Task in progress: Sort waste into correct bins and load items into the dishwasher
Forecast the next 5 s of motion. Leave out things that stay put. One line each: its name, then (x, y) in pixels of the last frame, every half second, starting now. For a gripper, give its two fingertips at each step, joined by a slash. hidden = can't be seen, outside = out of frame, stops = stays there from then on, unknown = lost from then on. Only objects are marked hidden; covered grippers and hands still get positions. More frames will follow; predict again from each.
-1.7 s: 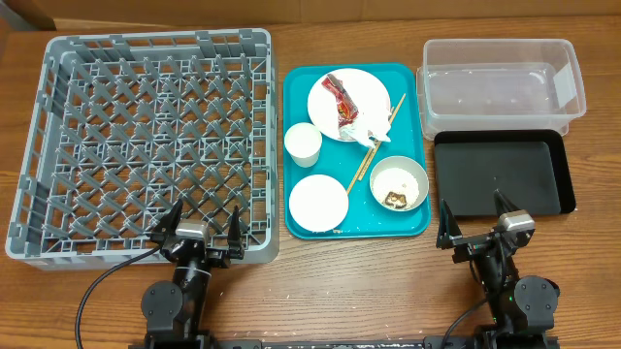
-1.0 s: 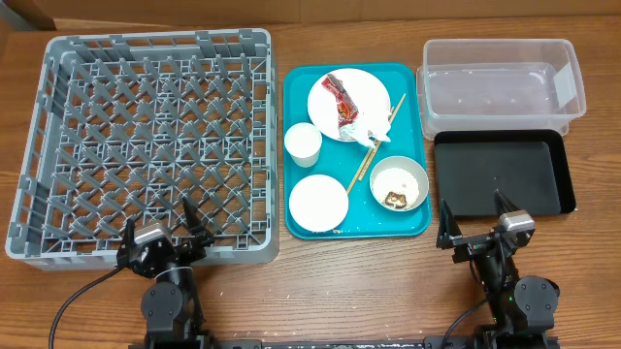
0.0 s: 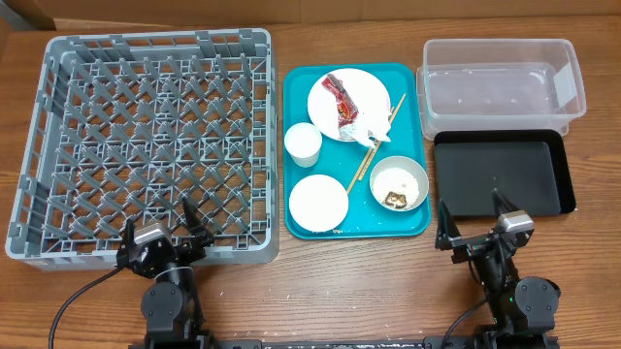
crumpled white napkin: (368, 129) (368, 129) (368, 129) (368, 129) (367, 130) hidden (479, 84) (460, 98) (464, 98) (469, 98) (472, 98)
red wrapper: (340, 99) (340, 99) (340, 99) (340, 98) (340, 93) (348, 103) (352, 98) (352, 98) (362, 95) (372, 93) (411, 92)
robot's right gripper: (441, 201)/(492, 191) (442, 180)/(496, 160) (367, 76)/(410, 69) (342, 120)/(377, 108) (356, 126)/(371, 121) (383, 88)/(383, 88) (466, 59)/(497, 74) (364, 63)/(400, 60) (346, 110)/(372, 93) (361, 113)/(361, 113) (440, 72)/(440, 72)

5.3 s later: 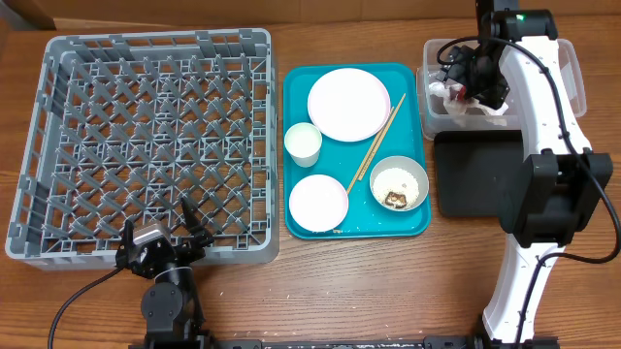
red wrapper: (462, 94) (449, 98) stops
grey bowl: (399, 183) (399, 183) (401, 184) (408, 182) (433, 170) (469, 164) (478, 154) (482, 145) (458, 147) (391, 171) (395, 192)
white rice: (396, 186) (396, 186) (399, 187) (404, 184) (429, 174) (474, 175) (475, 183) (475, 189) stops
brown food scrap: (395, 200) (395, 200) (397, 200) (402, 196) (429, 182) (478, 184) (491, 193) (501, 200) (501, 200) hidden (501, 200)
robot's right gripper: (445, 82)/(481, 100) (401, 95)/(432, 101) (363, 171)/(379, 171) (378, 188)/(378, 188) (407, 150)/(407, 150) (460, 161)/(460, 161) (477, 155)/(477, 155) (498, 139)/(498, 139) (479, 130)/(479, 130) (370, 167)/(370, 167) (369, 189)/(369, 189)

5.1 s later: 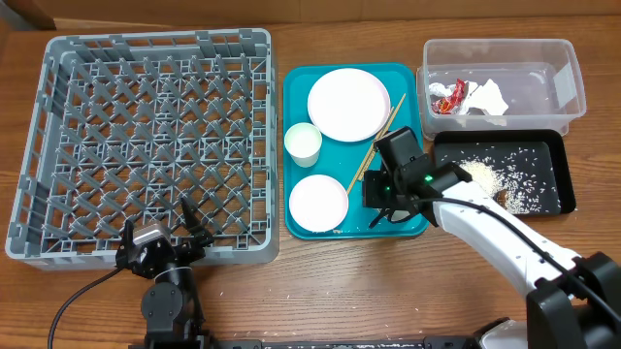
robot's left gripper: (132, 222)/(182, 201) (132, 222)/(182, 201) (132, 222)/(182, 201) (132, 222)/(182, 201) (132, 222)/(182, 201) (132, 222)/(182, 201) (133, 220)/(183, 200) (116, 220)/(172, 201) (132, 163)/(192, 150) (163, 163)/(215, 151) (186, 162)/(233, 150)
robot's right gripper: (370, 191)/(370, 191) (356, 194)/(372, 194) (335, 167)/(372, 167) (333, 163)/(369, 169) (332, 174)/(361, 185) (337, 187)/(367, 191) (338, 189)/(363, 191) (334, 188)/(360, 190) (310, 144)/(334, 148) (323, 143)/(332, 145) (328, 150)/(329, 150)

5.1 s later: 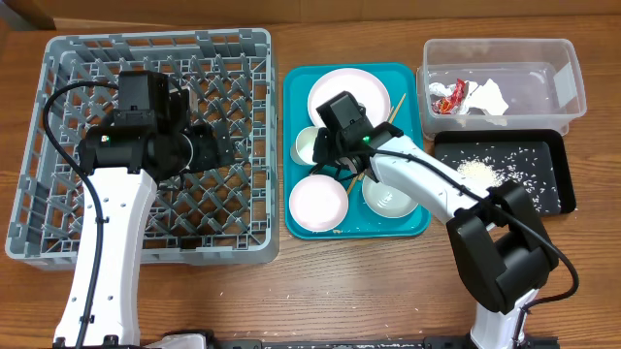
white cup: (310, 146) (342, 78) (292, 115) (277, 116) (267, 124) (264, 129) (268, 131) (252, 168) (232, 215) (243, 227) (245, 230)
robot's left gripper: (188, 159)/(234, 147) (239, 138)/(265, 124) (274, 134)/(268, 108) (273, 132)/(268, 110) (274, 130)/(268, 112) (275, 130)/(270, 112) (275, 131)/(273, 114) (207, 165)/(238, 153) (214, 208)/(245, 200) (219, 217)/(256, 208) (217, 181)/(267, 175)
robot's right gripper: (328, 150)/(328, 150) (358, 85)/(358, 85) (309, 119)/(309, 120) (291, 121)/(291, 121) (288, 121)/(288, 121) (279, 135)/(279, 135) (305, 107)/(316, 117) (355, 131)/(376, 148) (404, 128)/(448, 137) (421, 131)/(471, 138) (419, 132)/(469, 139)

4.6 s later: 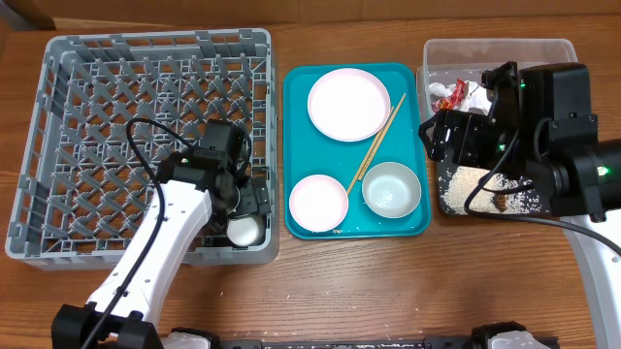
small pale pink bowl: (318, 203) (318, 203) (318, 203) (322, 205) (314, 193) (257, 123) (212, 67) (213, 64) (214, 62) (215, 60) (223, 66)
robot's left gripper: (215, 216)/(261, 204) (227, 158)/(276, 159) (295, 155)/(331, 178) (305, 177)/(317, 186) (304, 191)/(304, 191) (223, 89)/(223, 89) (195, 73)/(195, 73) (201, 79)/(201, 79) (201, 67)/(202, 67) (200, 57)/(200, 57) (206, 60)/(207, 60)

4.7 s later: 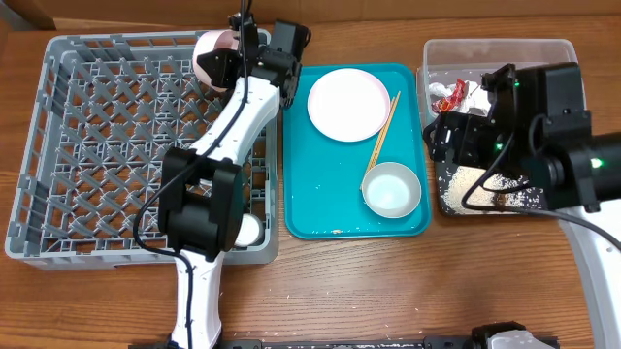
grey bowl: (392, 190) (392, 190) (392, 190) (392, 190) (392, 190) (392, 190) (391, 190) (388, 188) (387, 185) (326, 145) (259, 127)
small pale pink bowl: (215, 59) (228, 70) (240, 82) (247, 87) stops
robot's left gripper: (200, 60)/(200, 60) (216, 60)/(226, 66) (241, 72)/(254, 84) (260, 77)/(295, 88) (349, 139)/(379, 144) (358, 167)/(380, 169) (358, 172)/(372, 173) (359, 181)/(367, 183) (362, 184)/(362, 184) (295, 139)/(295, 139) (172, 125)/(172, 125)
robot's right gripper: (425, 134)/(477, 143) (424, 134)/(476, 143) (425, 134)/(476, 142) (425, 134)/(477, 143) (425, 132)/(477, 141) (519, 100)/(579, 127) (535, 111)/(595, 142) stops

